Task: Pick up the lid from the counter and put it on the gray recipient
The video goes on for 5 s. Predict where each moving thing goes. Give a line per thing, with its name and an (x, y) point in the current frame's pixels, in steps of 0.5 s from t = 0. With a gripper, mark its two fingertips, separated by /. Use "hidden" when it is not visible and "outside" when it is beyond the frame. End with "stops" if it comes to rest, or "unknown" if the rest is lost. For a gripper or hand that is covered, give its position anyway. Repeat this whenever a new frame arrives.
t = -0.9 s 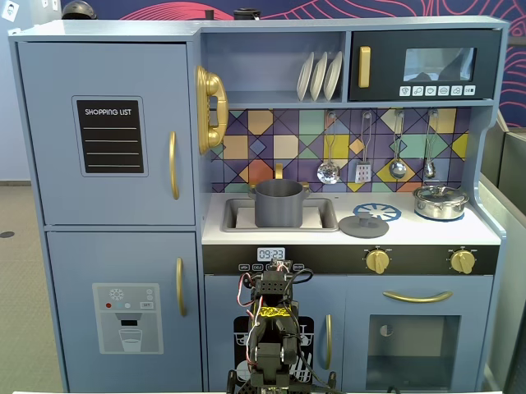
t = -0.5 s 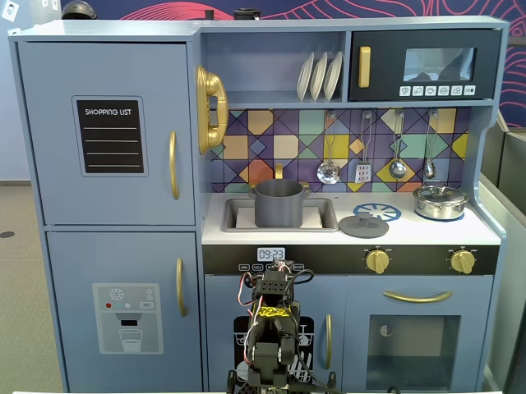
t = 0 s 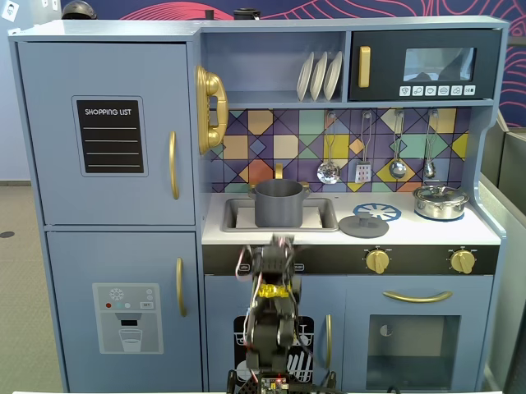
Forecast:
gray lid: (363, 226) (363, 226) (363, 226) (363, 226) (363, 226) (364, 226) (366, 224) (336, 187) (302, 176) (285, 180) (281, 184)
black robot gripper: (279, 268)/(287, 268) (307, 228)/(320, 229) (341, 221)/(362, 220) (354, 220)/(372, 219) (359, 219)/(378, 218) (361, 219)/(372, 219) (362, 217)/(370, 217) (331, 180)/(339, 181) (297, 170)/(305, 170) (280, 174)/(288, 174) (276, 177)/(286, 177)

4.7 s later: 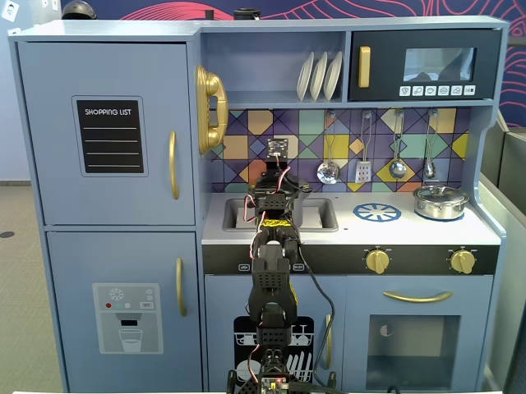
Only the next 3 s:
black robot gripper: (277, 176)/(285, 176) (275, 178)/(287, 178) (274, 180)/(288, 180) (272, 178)/(288, 178) (269, 209)/(280, 209) (270, 285)/(277, 285) (276, 282)/(283, 282)

